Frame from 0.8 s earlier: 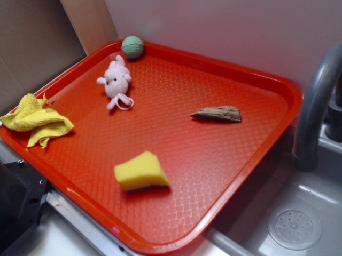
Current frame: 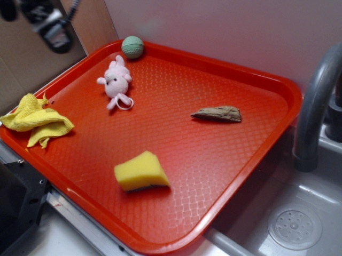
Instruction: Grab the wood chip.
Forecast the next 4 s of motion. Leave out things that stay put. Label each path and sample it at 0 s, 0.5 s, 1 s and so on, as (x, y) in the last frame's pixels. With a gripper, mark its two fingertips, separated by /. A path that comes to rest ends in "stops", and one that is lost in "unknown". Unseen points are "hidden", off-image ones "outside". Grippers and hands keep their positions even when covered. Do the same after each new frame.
brown wood chip: (219, 114) (219, 114) (219, 114) (219, 114) (219, 114) (218, 116) (206, 116) (121, 46) (71, 4)
robot's right gripper: (63, 19)/(75, 39) (124, 28)/(130, 49) (143, 41)/(148, 63) (200, 78)/(203, 106) (226, 100)/(227, 133) (233, 109)/(234, 129) (221, 108)/(222, 126) (151, 48)/(159, 60) outside

